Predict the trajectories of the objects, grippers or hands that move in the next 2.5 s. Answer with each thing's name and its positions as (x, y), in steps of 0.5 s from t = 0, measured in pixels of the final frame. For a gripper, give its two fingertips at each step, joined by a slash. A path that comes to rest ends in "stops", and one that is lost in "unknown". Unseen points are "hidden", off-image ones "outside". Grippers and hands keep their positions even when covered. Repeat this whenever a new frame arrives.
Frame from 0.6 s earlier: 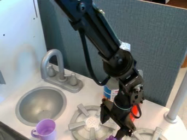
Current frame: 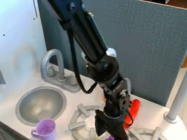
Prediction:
purple toy grapes: (111, 139) (111, 139) hidden hidden hidden (153, 139)
black robot gripper: (98, 136)/(115, 139) (103, 139)/(118, 139) outside outside outside outside

